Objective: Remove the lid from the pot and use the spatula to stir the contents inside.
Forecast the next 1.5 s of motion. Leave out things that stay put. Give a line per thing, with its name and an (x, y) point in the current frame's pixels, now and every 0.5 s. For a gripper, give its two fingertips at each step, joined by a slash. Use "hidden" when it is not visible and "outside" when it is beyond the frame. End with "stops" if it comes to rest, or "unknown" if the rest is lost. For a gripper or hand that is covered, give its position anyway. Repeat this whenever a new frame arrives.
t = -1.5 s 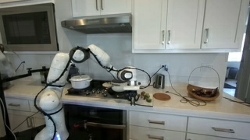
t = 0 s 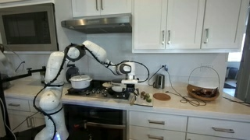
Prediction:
gripper: (135, 100)/(126, 100) (131, 92)/(122, 93) (124, 85)/(114, 87) (122, 85)/(112, 87)

